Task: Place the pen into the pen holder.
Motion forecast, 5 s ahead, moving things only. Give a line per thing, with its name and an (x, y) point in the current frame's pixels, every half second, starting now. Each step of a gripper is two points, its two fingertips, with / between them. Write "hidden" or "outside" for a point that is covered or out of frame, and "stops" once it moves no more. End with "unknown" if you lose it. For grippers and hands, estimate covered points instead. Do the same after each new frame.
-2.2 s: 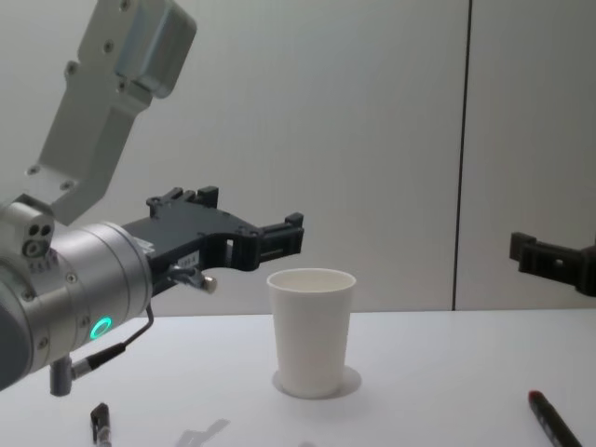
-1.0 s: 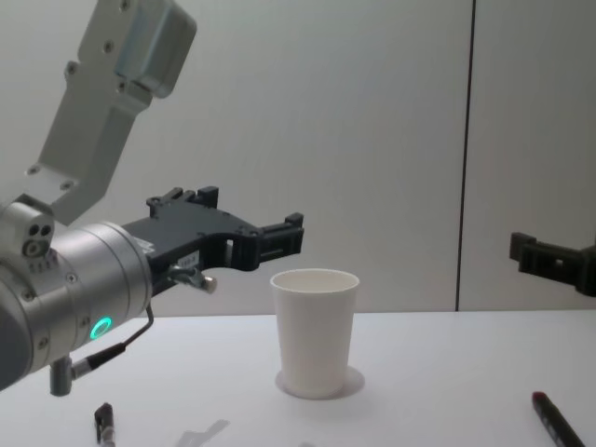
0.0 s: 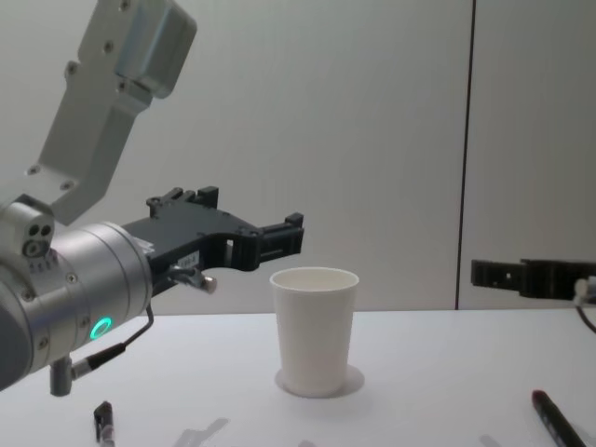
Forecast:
right gripper: (477, 273)/(560, 271) (476, 293)/(557, 291) (486, 314)/(570, 314) (503, 333)/(590, 337) (512, 345)/(594, 346) (502, 358)/(583, 360) (491, 371)/(572, 375) (487, 382)/(566, 386) (497, 390)/(565, 394) (522, 403)/(550, 402) (532, 400)/(548, 397)

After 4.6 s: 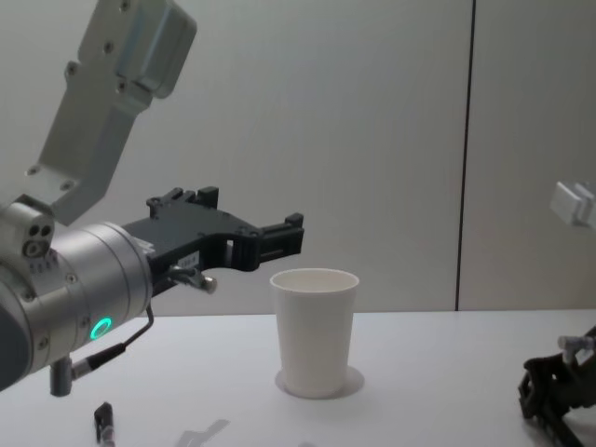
black marker with red ends: (566, 436) (571, 429) (568, 396) (558, 351) (540, 304) (513, 260) (470, 224) (418, 204) (378, 202) (353, 197) (340, 186)
right gripper: (528, 405)/(546, 403) (533, 399)/(548, 396) (530, 364)/(544, 360) (516, 308)/(530, 304) (498, 255)/(513, 251) (476, 208)/(494, 204) (439, 172)/(459, 166) (394, 154)/(413, 147) (356, 153)/(376, 146) (332, 148)/(353, 140) (320, 138)/(341, 129)

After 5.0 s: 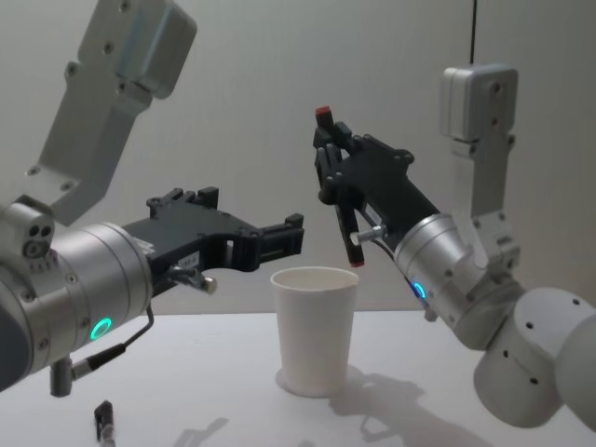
black marker with red ends: (340, 186) (331, 190) (312, 258) (300, 304) stops
right gripper: (320, 138)/(341, 129) (313, 141)/(334, 133) (294, 144)/(332, 136) (278, 149)/(339, 140) (288, 154)/(357, 145) (316, 161)/(385, 154) (365, 181)/(436, 174) (414, 201)/(488, 194) (458, 230)/(534, 224) (491, 256)/(570, 251) (508, 260)/(589, 254)

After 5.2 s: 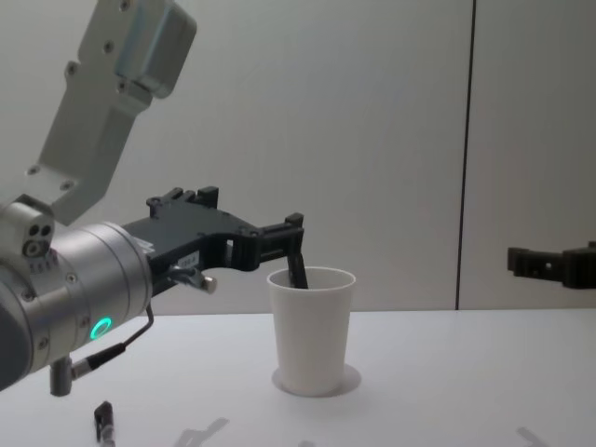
left gripper: (210, 194)/(295, 221) (211, 203)/(296, 233) (186, 236)/(271, 263) (131, 291)/(223, 311) (90, 364)/(186, 380) (62, 415)/(159, 428) (51, 436)/(145, 445) (63, 444)/(135, 445) (74, 445)/(126, 445) (84, 445)/(115, 445) (86, 445)/(105, 445)

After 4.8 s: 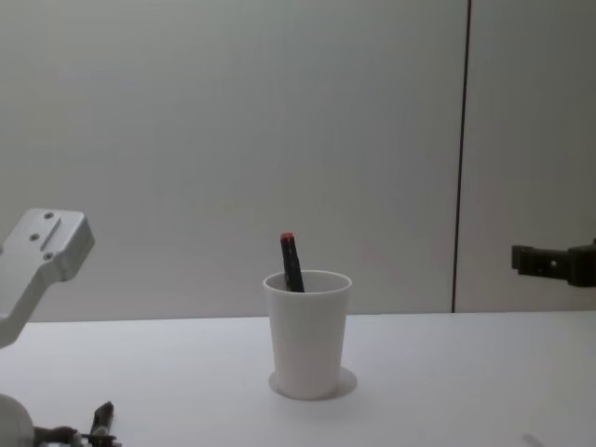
clear pen with black cap: (96, 440) (90, 440) (85, 439) (79, 435) (72, 419) (68, 395) (97, 327) (147, 265) (209, 212) (276, 189) (334, 193)
left gripper: (89, 445)/(108, 445) (81, 445)/(99, 445) (73, 445)/(91, 445) (66, 443)/(83, 444) (63, 428)/(79, 430) (61, 405)/(75, 408) (80, 336)/(96, 340) (126, 273)/(143, 278) (184, 222)/(201, 227) (245, 202)/(262, 207) (301, 205)/(318, 213)

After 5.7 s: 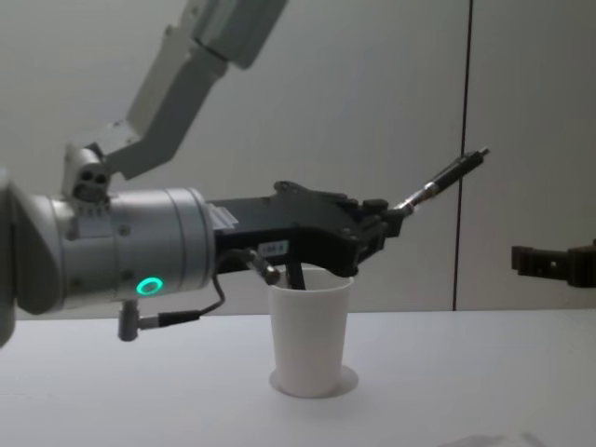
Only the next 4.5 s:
left gripper: (380, 210)/(396, 221) (392, 213)/(408, 224) stops
right gripper: (517, 258)/(594, 250) (517, 258)/(594, 250) (517, 256)/(594, 249) (515, 246)/(594, 244) (515, 229)/(588, 239) (514, 211)/(580, 233) (511, 194)/(570, 227) (496, 179)/(547, 222) (468, 169)/(514, 218) (443, 166)/(486, 221)

